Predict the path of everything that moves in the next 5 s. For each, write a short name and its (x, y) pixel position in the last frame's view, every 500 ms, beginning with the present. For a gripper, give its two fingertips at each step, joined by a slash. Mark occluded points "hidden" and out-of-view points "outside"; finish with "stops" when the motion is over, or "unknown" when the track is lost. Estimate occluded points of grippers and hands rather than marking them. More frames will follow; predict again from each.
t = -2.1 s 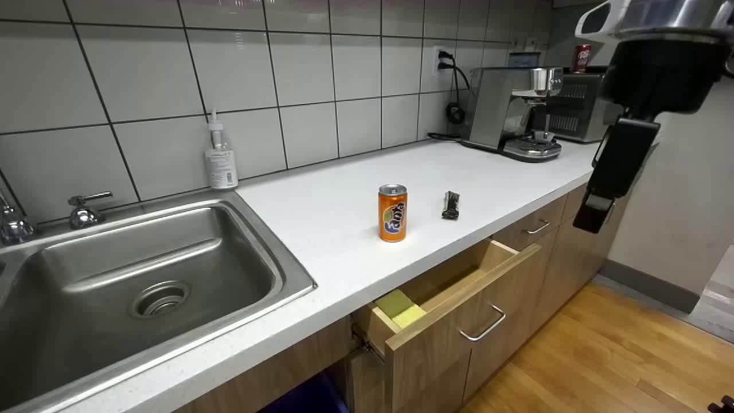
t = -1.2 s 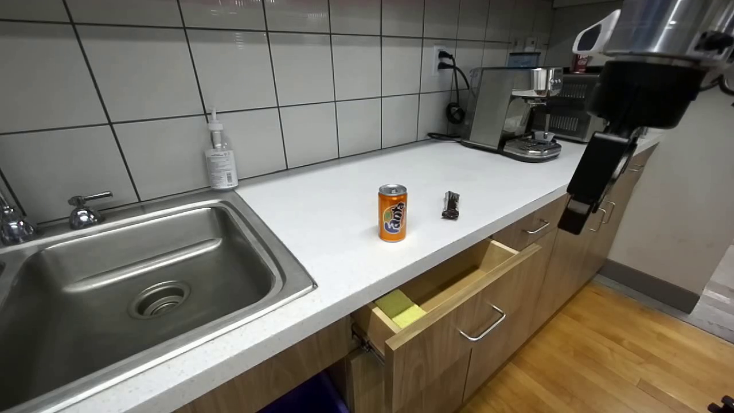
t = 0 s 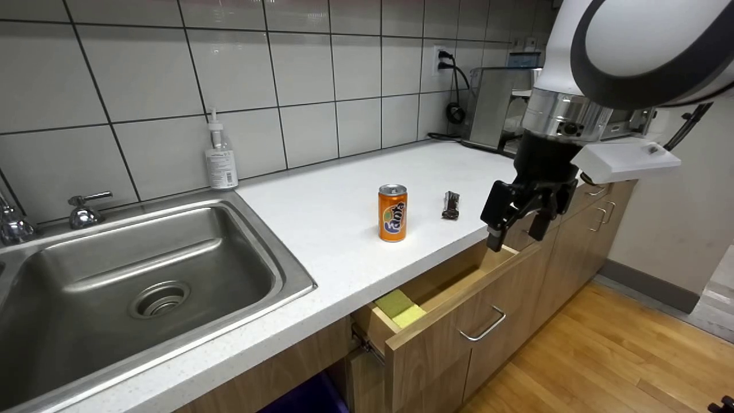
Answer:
gripper: (532, 236)/(495, 248) (531, 236)/(494, 247) (531, 236)/(494, 247) (531, 233)/(495, 246) (515, 228)/(486, 244) (489, 236)/(462, 255) (472, 244)/(446, 263) (465, 257)/(440, 278) (462, 266)/(437, 287) (460, 274)/(434, 296) (462, 280)/(436, 302)

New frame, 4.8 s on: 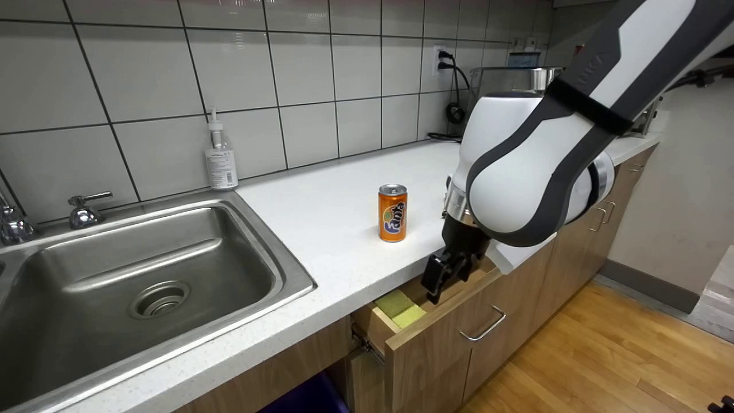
wooden drawer with metal handle: (445, 310) (445, 310) (448, 311) (451, 313) (458, 318) (464, 322) (468, 324) (472, 326) stops
yellow sponge: (405, 313) (405, 313) (408, 315) (410, 318) (420, 326) (427, 333) (432, 337) (437, 341) stops
gripper: (459, 278)/(434, 300) (465, 282)/(438, 303) (467, 282)/(438, 302) (472, 286)/(443, 308) (484, 295)/(456, 319) (495, 302)/(468, 328) (505, 309)/(478, 337) (511, 313)/(485, 342) (506, 305)/(478, 332) (504, 304)/(476, 330) (504, 311)/(477, 337)

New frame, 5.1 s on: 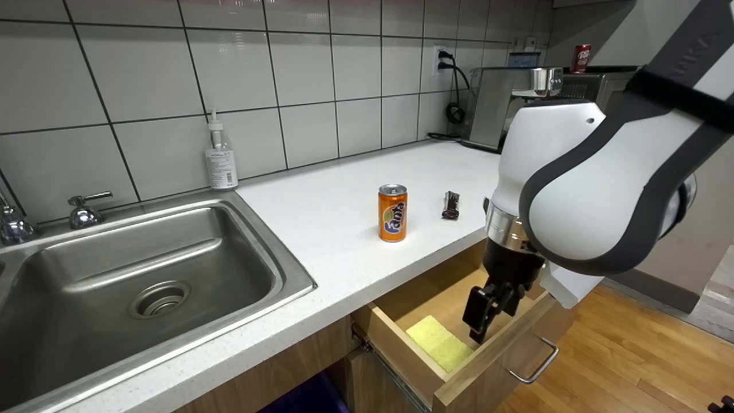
yellow sponge: (439, 343) (441, 344) (445, 348) (450, 352) stops
gripper: (505, 312)/(478, 338) (506, 316)/(479, 344) (515, 324)/(487, 353) (522, 329)/(494, 358) (524, 329)/(494, 357) (512, 297)/(480, 321) (489, 235)/(456, 254) (474, 206)/(440, 222) (473, 205)/(439, 220) (455, 184)/(422, 196) (434, 177)/(400, 188)

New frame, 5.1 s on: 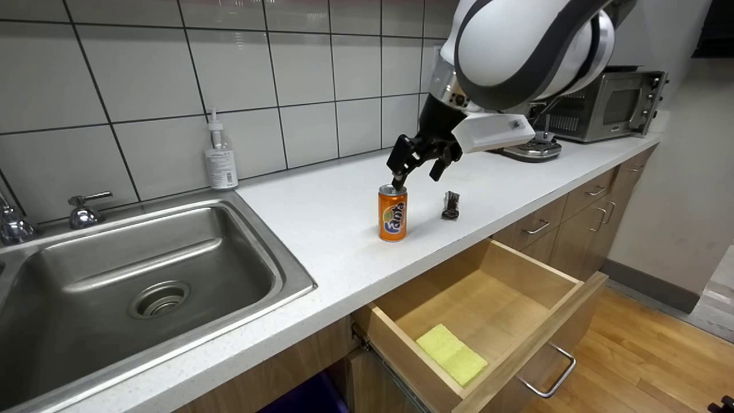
orange Fanta can: (392, 213) (392, 213) (392, 213) (392, 213) (392, 213) (391, 213) (391, 213) (397, 208) (417, 211) (443, 217) (479, 223)
gripper: (431, 177)/(398, 187) (414, 177)/(382, 188) (409, 186)/(377, 197) (408, 194)/(376, 205) (405, 197)/(374, 209) (399, 202)/(377, 210) (398, 202)/(377, 210) (402, 196)/(380, 204) (418, 196)/(397, 204) (448, 206)/(427, 215) (483, 208)/(462, 219)

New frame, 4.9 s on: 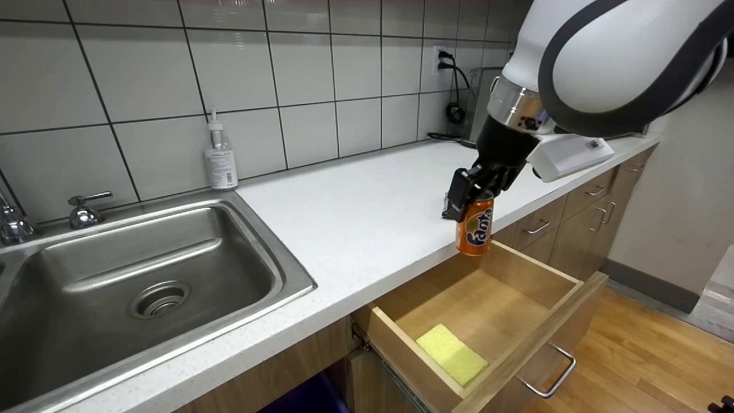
orange Fanta can: (476, 223) (496, 224) (501, 234) (500, 245) (497, 259) (495, 272) (494, 278) (489, 283) (487, 286) stops
gripper: (479, 208)/(458, 219) (500, 211)/(480, 221) (503, 220)/(484, 231) (501, 232)/(483, 243) (500, 244)/(483, 257) (498, 257)/(481, 270) (498, 263)/(480, 275) (491, 265)/(475, 277) (490, 271)/(474, 283) (490, 274)/(474, 287) (495, 266)/(470, 284)

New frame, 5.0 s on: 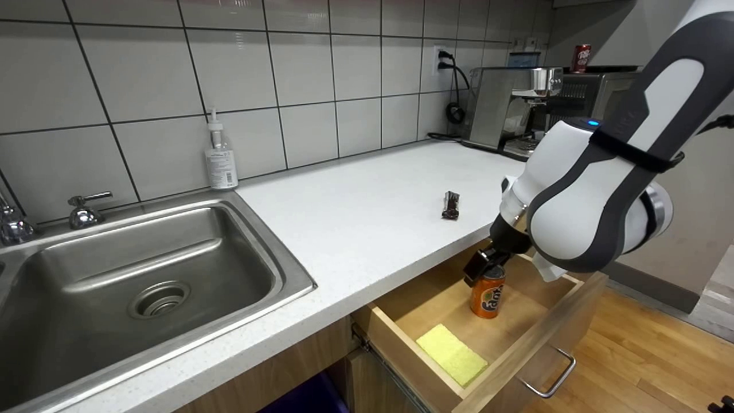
gripper: (495, 266)/(470, 284) (493, 260)/(468, 278) (504, 256)/(479, 275) (518, 255)/(492, 275) (521, 258)/(496, 278) (522, 261)/(497, 282) (525, 277)/(499, 299) (526, 288)/(497, 308) (537, 281)/(509, 302) (539, 283)/(511, 304) (532, 293)/(503, 315)

